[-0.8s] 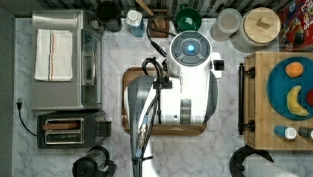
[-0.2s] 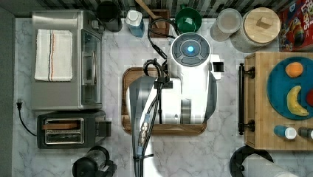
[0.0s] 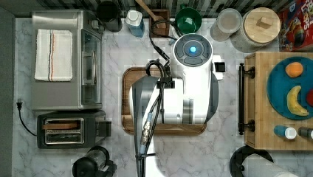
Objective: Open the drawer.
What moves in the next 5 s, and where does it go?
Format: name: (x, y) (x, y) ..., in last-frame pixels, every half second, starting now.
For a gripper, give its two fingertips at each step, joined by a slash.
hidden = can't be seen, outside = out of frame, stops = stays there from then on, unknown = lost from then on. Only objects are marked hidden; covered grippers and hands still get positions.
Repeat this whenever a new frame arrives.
wooden drawer with black handle: (281, 100) (281, 100) (281, 100) (281, 100) (281, 100) (281, 100) (281, 100) (281, 100) (281, 100) (279, 100) (259, 100)
gripper: (194, 91)/(175, 75) (206, 91)/(183, 83) (230, 93)/(206, 89) (248, 89)/(224, 88) (252, 84)/(228, 83) (256, 88)/(233, 87) (248, 95)/(227, 94) (246, 98)/(226, 96) (245, 99)/(225, 96) (244, 97)/(223, 95) (225, 92)/(205, 90)

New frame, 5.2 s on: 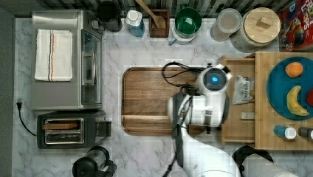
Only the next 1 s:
wooden drawer with black handle: (249, 100) (235, 100) (233, 100)
bag of chips: (253, 90) (239, 90) (236, 89)
small pale wooden block: (255, 116) (241, 115) (238, 115)
gripper: (213, 91)/(193, 90) (194, 92)/(175, 91) (196, 94)/(177, 92)

